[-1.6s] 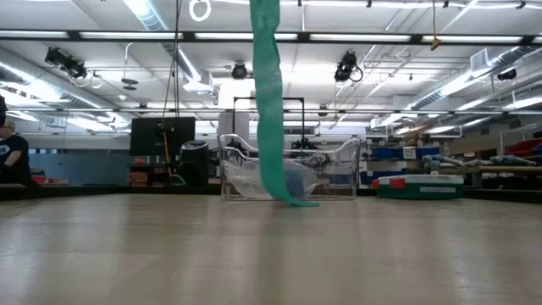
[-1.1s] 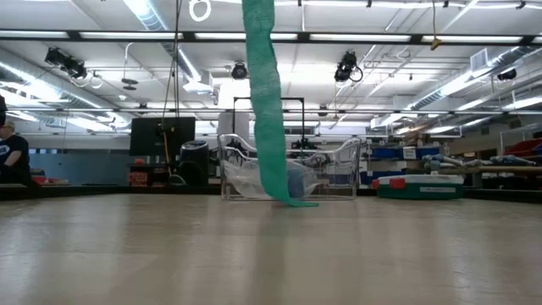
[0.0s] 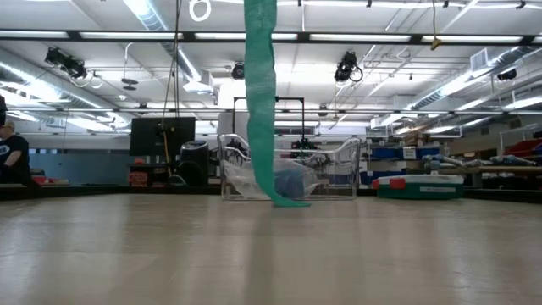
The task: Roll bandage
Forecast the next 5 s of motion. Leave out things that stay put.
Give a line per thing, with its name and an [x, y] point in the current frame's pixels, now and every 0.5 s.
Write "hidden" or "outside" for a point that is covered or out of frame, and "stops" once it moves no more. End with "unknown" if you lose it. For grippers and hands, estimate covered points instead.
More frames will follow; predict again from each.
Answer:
green bandage strip: [262, 102] [263, 105] [265, 109] [269, 115] [275, 123] [281, 131] [282, 129] [282, 127] [283, 126] stops

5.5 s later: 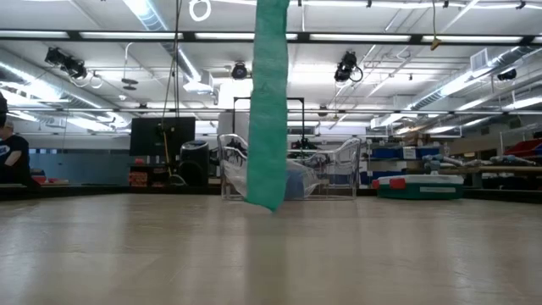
green bandage strip: [269, 103] [284, 103] [277, 80] [285, 81] [302, 98] [307, 107] [295, 105] [287, 103] [286, 103] [284, 103] [277, 104]

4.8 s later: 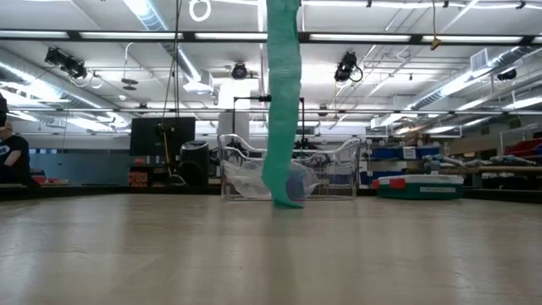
green bandage strip: [284, 103] [267, 105] [262, 105] [264, 105] [265, 105] [266, 104] [275, 104] [289, 102] [297, 97] [288, 93] [313, 93]

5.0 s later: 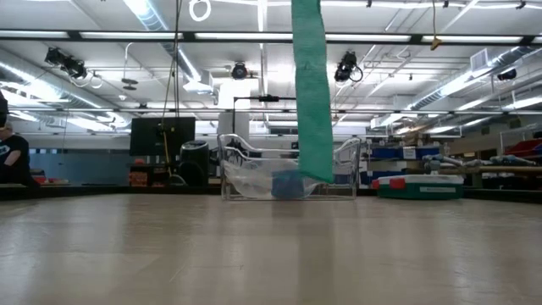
green bandage strip: [313, 93] [284, 90] [318, 89] [329, 90] [325, 93] [321, 95] [325, 101] [313, 104] [307, 104] [309, 99] [293, 99]

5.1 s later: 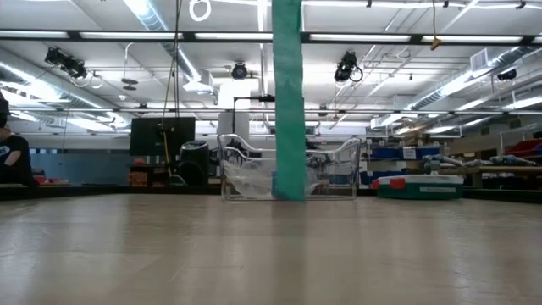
green bandage strip: [289, 100] [279, 103] [281, 101] [282, 100] [268, 84] [291, 80] [287, 78] [279, 81] [281, 80] [286, 75] [294, 66]

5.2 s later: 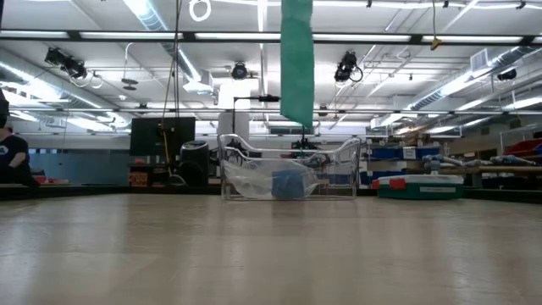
green bandage strip: [297, 63] [321, 70] [330, 87] [321, 98] [305, 103] [301, 104] [303, 97] [308, 90] [325, 78] [344, 63] [363, 49]

